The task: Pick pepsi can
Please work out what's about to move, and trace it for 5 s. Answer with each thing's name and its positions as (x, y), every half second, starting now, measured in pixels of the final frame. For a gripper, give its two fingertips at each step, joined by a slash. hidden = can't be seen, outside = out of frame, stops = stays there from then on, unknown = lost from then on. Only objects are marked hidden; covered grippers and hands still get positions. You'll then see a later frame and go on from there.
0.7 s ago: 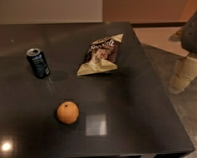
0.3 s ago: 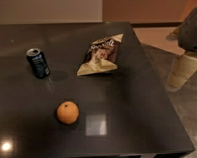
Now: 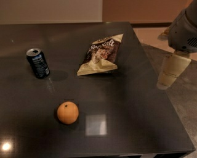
robot gripper: (161, 87)/(160, 37) (144, 82)/(145, 37) (129, 79)/(132, 37) (115, 75)/(120, 37) (103, 73)/(110, 38) (93, 73)/(101, 40) (93, 81)/(102, 46) (95, 88)/(103, 51) (89, 85)/(98, 49) (81, 80)/(91, 46) (72, 76)/(83, 43)

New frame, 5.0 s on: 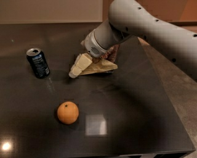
blue pepsi can: (38, 63) (38, 63) (38, 63) (38, 63) (38, 63) (38, 63) (38, 63) (38, 63) (37, 62) (35, 59) (32, 50)
robot gripper: (72, 76)/(83, 43) (62, 73)/(72, 41) (55, 71)/(65, 40) (49, 69)/(60, 39) (44, 70)/(55, 40) (39, 71)/(50, 42) (34, 71)/(45, 45) (31, 69)/(38, 51) (30, 65)/(35, 54) (28, 61)/(33, 51) (26, 53)/(30, 42)

